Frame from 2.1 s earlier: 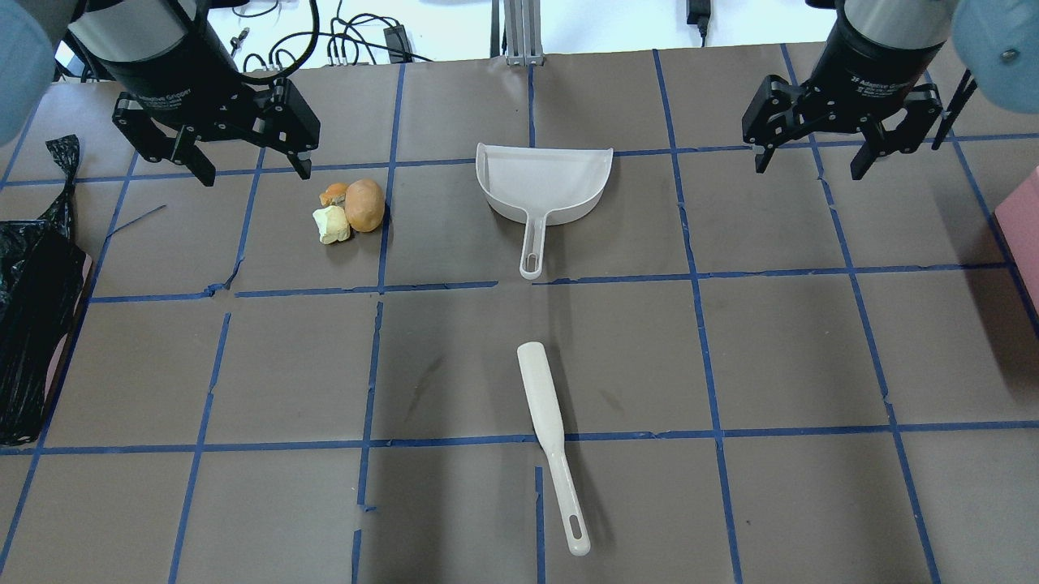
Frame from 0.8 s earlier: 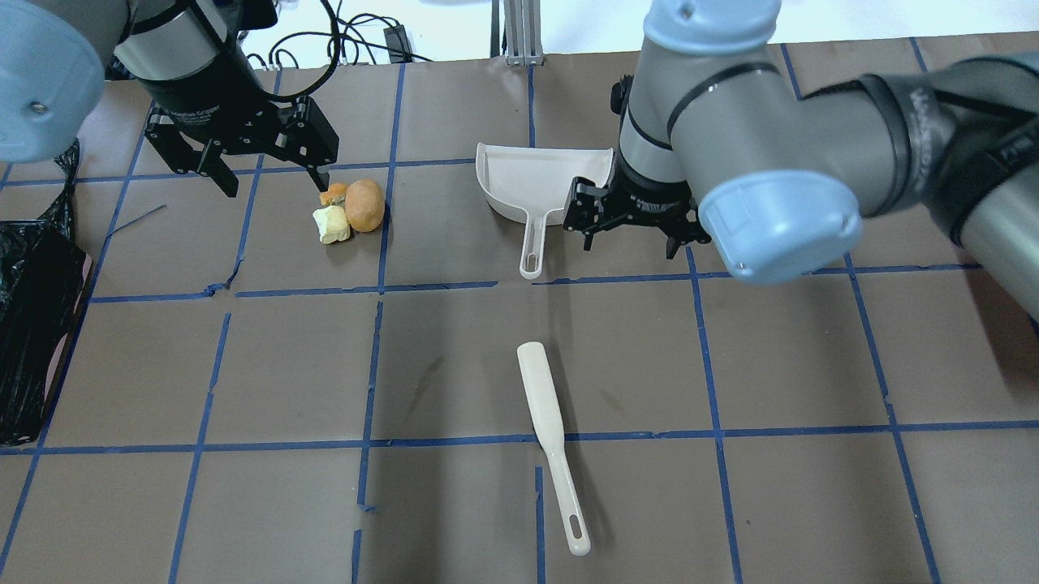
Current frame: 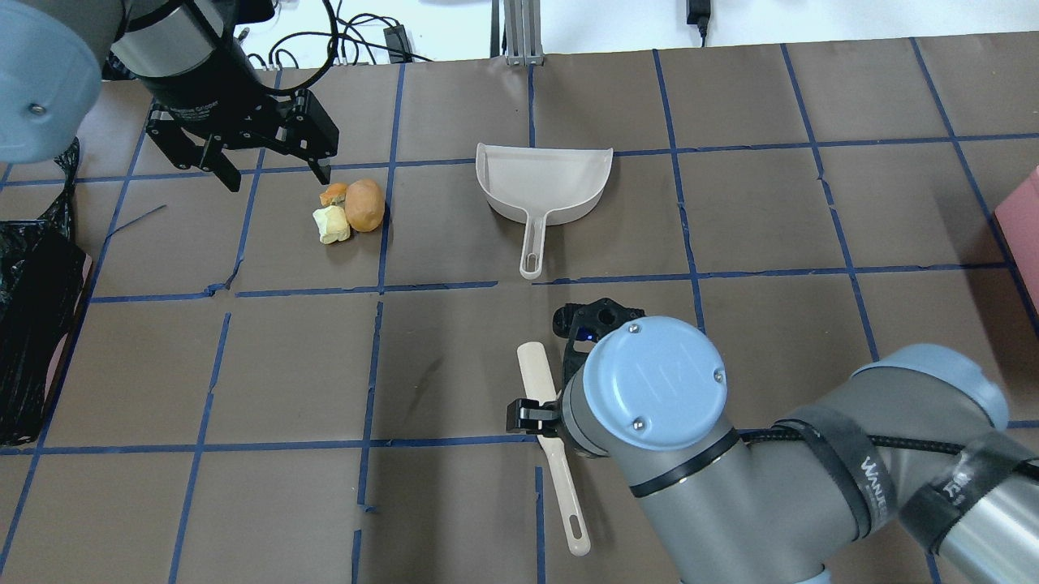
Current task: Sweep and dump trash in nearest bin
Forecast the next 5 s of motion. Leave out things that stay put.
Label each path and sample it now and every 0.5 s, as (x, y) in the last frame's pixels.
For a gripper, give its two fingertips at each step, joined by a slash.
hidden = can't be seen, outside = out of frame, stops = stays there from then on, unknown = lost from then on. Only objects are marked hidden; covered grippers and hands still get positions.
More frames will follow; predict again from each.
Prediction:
robot's left gripper: (246, 188)/(328, 180) (248, 191)/(329, 184) (255, 198)/(334, 191) (314, 193)/(387, 188) (386, 176)/(454, 172) (449, 182)/(511, 184) (502, 217)/(561, 221) (510, 229)/(568, 233) (511, 236)/(568, 240) (509, 245)/(566, 249) (510, 256)/(566, 260)
robot's right gripper: (536, 425)/(612, 430) (544, 463)/(617, 461) (528, 468)/(598, 464) (514, 473)/(581, 464) (525, 470)/(592, 459) (534, 457)/(601, 446) (549, 400)/(617, 392) (588, 393)/(662, 384) (584, 439)/(657, 432) (560, 461)/(632, 454) (550, 465)/(620, 457)

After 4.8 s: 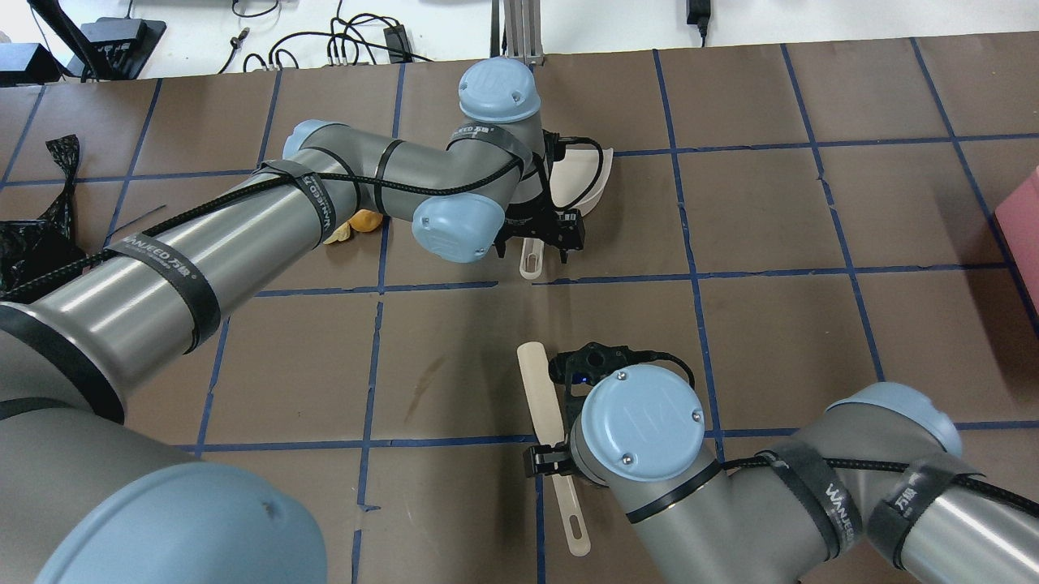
white dustpan: (542, 195) (542, 195) (552, 196) (555, 192) (538, 163) (484, 138) (417, 133) (337, 151) (270, 175) (203, 199) (187, 212)
white hand brush: (554, 446) (554, 446) (554, 446) (554, 446) (554, 446) (554, 446) (554, 446) (552, 442) (542, 405) (532, 369) (526, 268)
robot's left gripper: (508, 255)/(565, 259) (512, 260)/(565, 264) (519, 258)/(560, 261) (530, 256)/(550, 258) (512, 230)/(533, 232) (437, 200)/(458, 204) (345, 191)/(365, 198) (233, 203)/(249, 214) (142, 208)/(153, 222) (74, 230)/(80, 246) (64, 228)/(67, 245)
robot's right gripper: (553, 464)/(624, 456) (545, 469)/(614, 460) (537, 487)/(605, 479) (527, 495)/(594, 486) (527, 495)/(594, 486) (526, 493)/(593, 483) (531, 500)/(598, 490) (546, 488)/(581, 483) (548, 475)/(567, 472) (528, 410)/(548, 408) (521, 301)/(541, 301)

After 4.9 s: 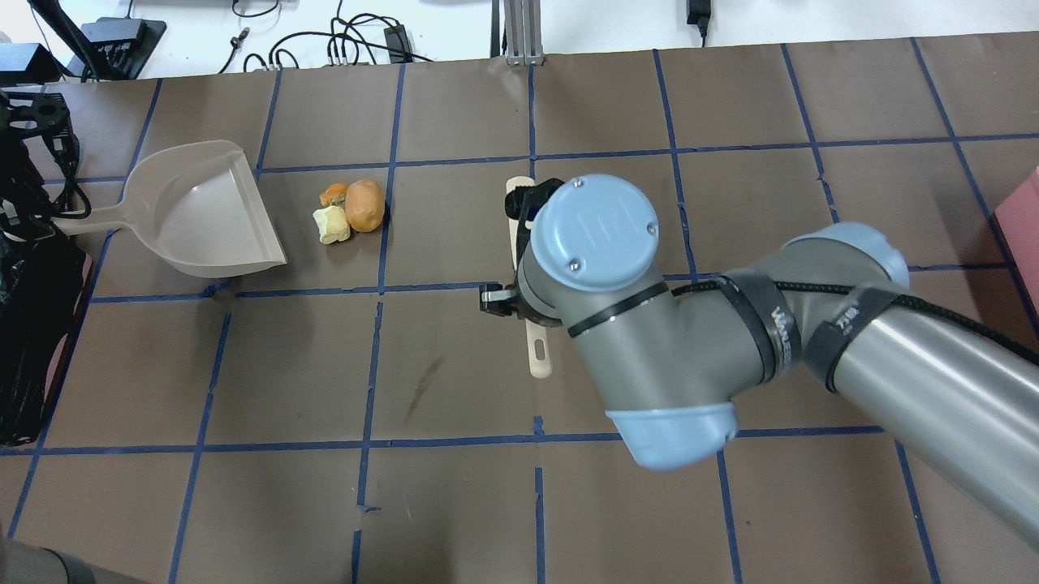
white dustpan: (185, 211) (203, 218) (224, 219) (246, 219) (263, 223) (269, 226) stops
white hand brush: (529, 277) (495, 184) (473, 154) (452, 130) (430, 132) (427, 145) (440, 160) (458, 174) (415, 203) (334, 228) (290, 244)
brown potato-shaped piece: (365, 204) (365, 204) (365, 204) (365, 204) (376, 204) (391, 201) (399, 198) (396, 198) (391, 200) hidden (289, 185)
pale yellow chunk: (331, 224) (331, 224) (331, 224) (331, 224) (346, 228) (350, 226) (353, 224) (354, 222) (354, 222) hidden hidden
small orange bread scrap: (333, 195) (333, 195) (333, 195) (333, 195) (344, 195) (349, 194) (353, 192) (356, 191) (356, 191) hidden hidden
robot's left gripper: (61, 229)/(64, 246) (90, 230)/(92, 246) (114, 237)/(115, 253) (144, 233)/(144, 248) (162, 234)/(162, 250) (167, 237)/(167, 253) stops
robot's right gripper: (522, 312)/(542, 312) (489, 217)/(508, 218) (468, 189)/(484, 190) (446, 169)/(462, 170) (423, 168)/(438, 169) (421, 186)/(437, 186) (437, 205)/(453, 205) (455, 221)/(471, 221) (412, 251)/(428, 251) (334, 273)/(350, 275) (279, 291)/(296, 294)

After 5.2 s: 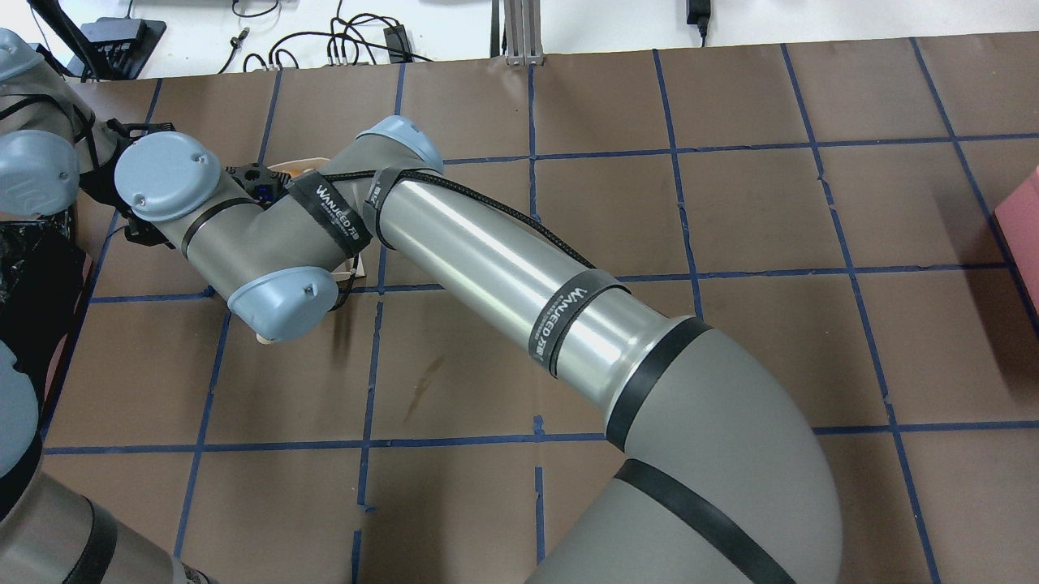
white dustpan: (278, 222) (293, 221) (298, 215) (288, 211) (274, 198) (249, 189) (186, 171) (104, 164) (13, 177) (2, 240) hidden
white hand brush: (279, 248) (313, 226) (360, 190) (444, 166) (536, 187) (611, 239) (615, 289) (565, 326) (526, 377) (526, 406) (535, 408)
brown potato-shaped piece: (289, 185) hidden hidden (297, 187) (280, 174) (252, 164) (188, 148) (102, 144) (7, 164) hidden hidden
pale yellow chunk: hidden hidden (327, 244) (320, 234) (308, 216) (284, 205) (227, 186) (144, 175) (44, 183) hidden hidden
small orange bread scrap: hidden hidden hidden (310, 169) (294, 156) (266, 146) (198, 128) (106, 120) (5, 136) hidden hidden
robot's left gripper: (182, 234)/(183, 250) (200, 233)/(201, 248) (201, 235)/(203, 250) (190, 233)/(194, 248) (177, 228)/(183, 242) (152, 224)/(159, 238) (82, 217)/(91, 231) outside/(10, 230) outside outside outside
robot's right gripper: (282, 291)/(300, 292) (312, 271)/(329, 271) (358, 232)/(376, 232) (442, 213)/(460, 213) (532, 228)/(551, 228) (611, 281)/(632, 282) (619, 331)/(641, 333) (540, 363)/(560, 364) (521, 409)/(540, 407) (522, 443)/(541, 441) (530, 441)/(549, 440)

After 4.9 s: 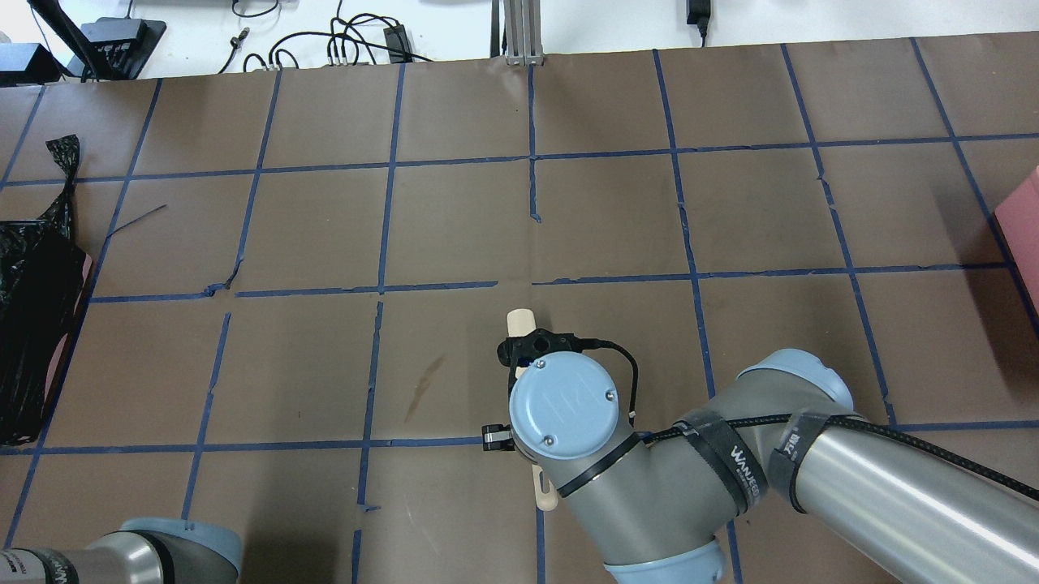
white dustpan: hidden hidden hidden hidden hidden hidden hidden hidden (3, 248) (58, 153) (190, 146)
white hand brush: (534, 409) (542, 402) (547, 408) (548, 414) (546, 414) (554, 413) stops
robot's left gripper: outside outside outside outside outside outside outside outside outside outside (97, 140)/(117, 155)
robot's right gripper: (529, 442)/(548, 440) (536, 432)/(555, 431) (543, 442)/(562, 441) (543, 448)/(562, 447) (540, 446)/(559, 445) (526, 436)/(575, 435) (518, 374)/(582, 374) (577, 303)/(651, 304) (625, 208)/(715, 208) (686, 139)/(780, 137) (739, 133)/(834, 136)

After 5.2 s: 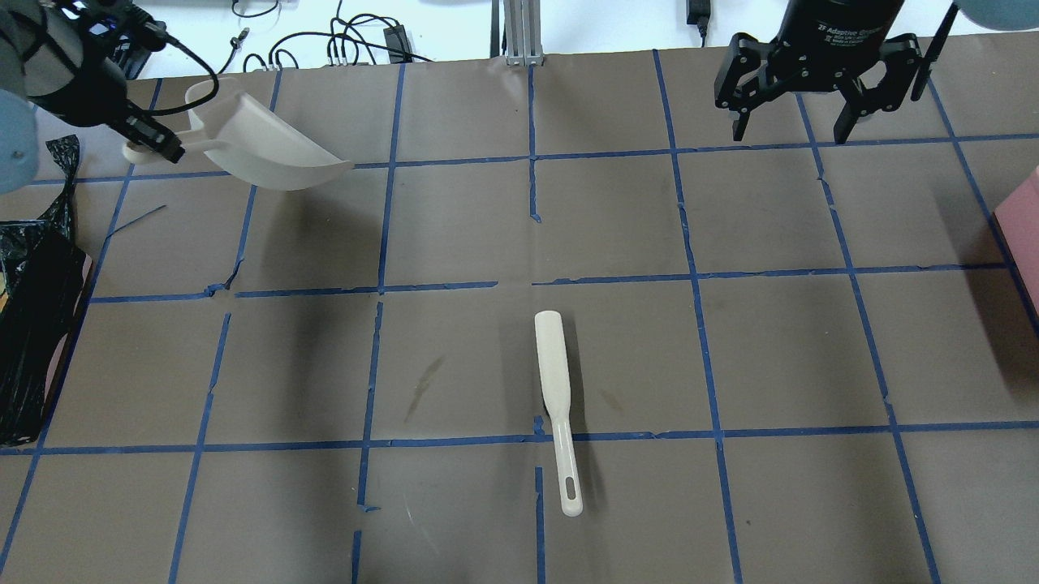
white dustpan: (253, 146) (340, 142) (427, 137) (485, 152) (515, 168) (533, 180) (546, 189) (552, 206) stops
robot's left gripper: (163, 147)/(183, 159) (284, 149)/(305, 157) (375, 156)/(396, 160) (434, 181)/(455, 184) (487, 202)/(508, 204) (506, 215)/(528, 216) (523, 228)/(544, 228) (526, 232)/(551, 233) (456, 206)/(518, 204) (331, 201)/(401, 202) (223, 182)/(308, 178)
robot's right gripper: (740, 135)/(834, 138) (743, 118)/(837, 118) (716, 112)/(805, 116) (708, 112)/(795, 117) (704, 125)/(790, 130) stops

